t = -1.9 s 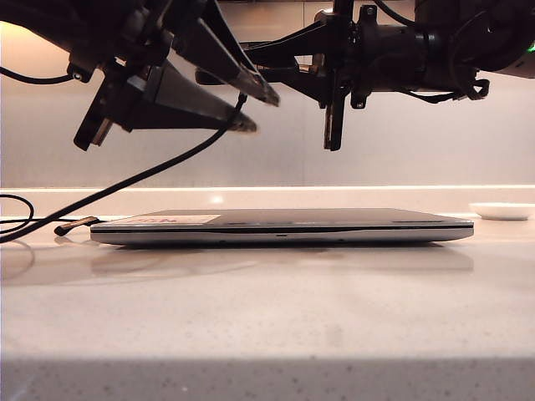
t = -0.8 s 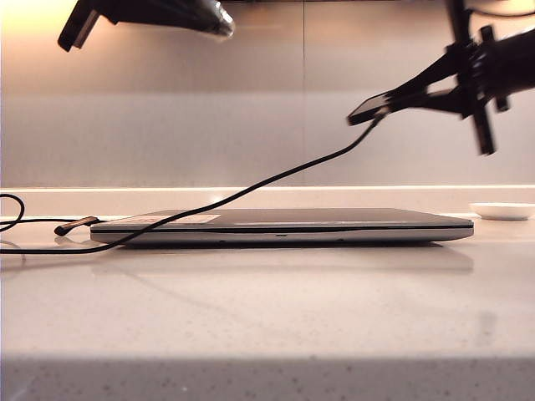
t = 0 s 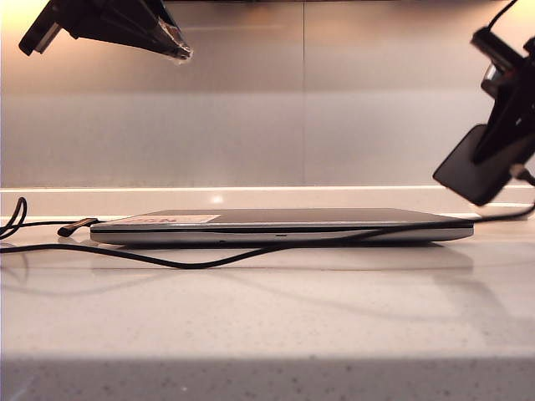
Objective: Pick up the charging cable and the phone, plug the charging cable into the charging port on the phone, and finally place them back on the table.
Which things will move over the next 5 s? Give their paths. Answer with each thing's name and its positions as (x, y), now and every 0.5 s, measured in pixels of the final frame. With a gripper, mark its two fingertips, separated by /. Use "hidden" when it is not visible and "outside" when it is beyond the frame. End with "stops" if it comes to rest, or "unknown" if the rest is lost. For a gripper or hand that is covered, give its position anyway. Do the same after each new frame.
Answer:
black phone: (487, 162) (493, 181) (499, 201) (504, 223) (505, 229) stops
robot's left gripper: (187, 55)/(189, 53) (186, 56)/(188, 54) (186, 56)/(188, 54) (185, 59)/(187, 57) (165, 10)/(167, 8) outside (77, 26)/(79, 24) (96, 95)/(98, 93) (56, 45)/(58, 44) outside outside
robot's right gripper: (477, 164)/(482, 167) (477, 199)/(482, 202) (489, 208)/(510, 217) (511, 175)/(532, 180) (512, 118)/(513, 118) (512, 18)/(513, 18) (533, 42)/outside outside stops

